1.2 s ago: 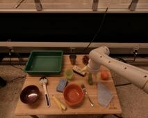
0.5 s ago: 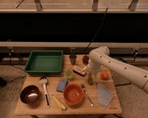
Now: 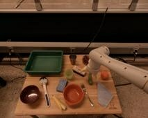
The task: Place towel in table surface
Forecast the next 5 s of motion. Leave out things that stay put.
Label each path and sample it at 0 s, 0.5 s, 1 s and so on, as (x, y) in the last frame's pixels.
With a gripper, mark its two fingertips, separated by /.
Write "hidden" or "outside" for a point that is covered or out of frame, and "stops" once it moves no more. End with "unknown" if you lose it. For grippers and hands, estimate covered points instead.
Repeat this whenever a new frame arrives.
light blue towel: (104, 95) (104, 95) (104, 95) (104, 95) (104, 95) (104, 95) (104, 95) (104, 95) (104, 96) (105, 94) (106, 89)
robot's right gripper: (95, 81)/(81, 74) (95, 81)/(81, 74) (95, 81)/(81, 74) (100, 83)/(86, 76) (111, 90)/(96, 82) (112, 95)/(97, 86) (113, 97)/(98, 88) (111, 97)/(100, 90) (107, 94)/(104, 92) (106, 91)/(106, 90) (108, 83)/(107, 83)

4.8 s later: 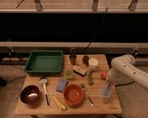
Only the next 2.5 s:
light blue towel: (106, 90) (106, 87) (106, 84) (106, 84) (104, 88) (103, 92)
robot's right gripper: (108, 86)/(107, 86) (109, 79)/(107, 78) (109, 75)/(108, 75) (107, 78)/(106, 78) (105, 83)/(104, 83) (105, 87)/(101, 85)

